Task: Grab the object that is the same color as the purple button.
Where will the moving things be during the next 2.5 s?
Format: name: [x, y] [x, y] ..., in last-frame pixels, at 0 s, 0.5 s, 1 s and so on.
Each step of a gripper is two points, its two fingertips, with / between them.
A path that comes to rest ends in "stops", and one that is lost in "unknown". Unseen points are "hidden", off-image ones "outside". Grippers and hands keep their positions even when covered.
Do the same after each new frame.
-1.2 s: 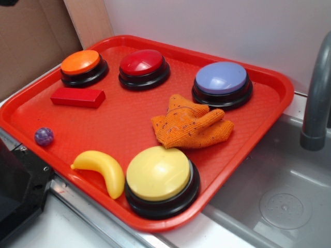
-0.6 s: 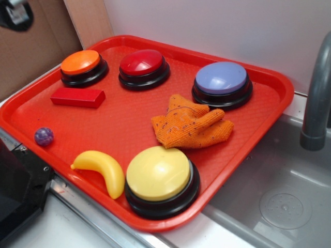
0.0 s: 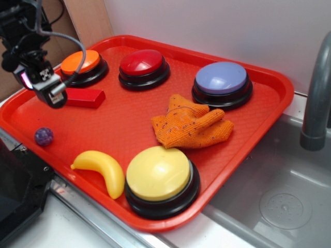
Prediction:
purple ball: [44, 136] [44, 136] [44, 136] [44, 121] [45, 95] [46, 75]
robot's right gripper: [43, 88]/[63, 101] [48, 113]/[64, 129] [47, 128]/[63, 145] [47, 135]/[61, 147] [46, 133]/[60, 143] [53, 63]/[70, 67]

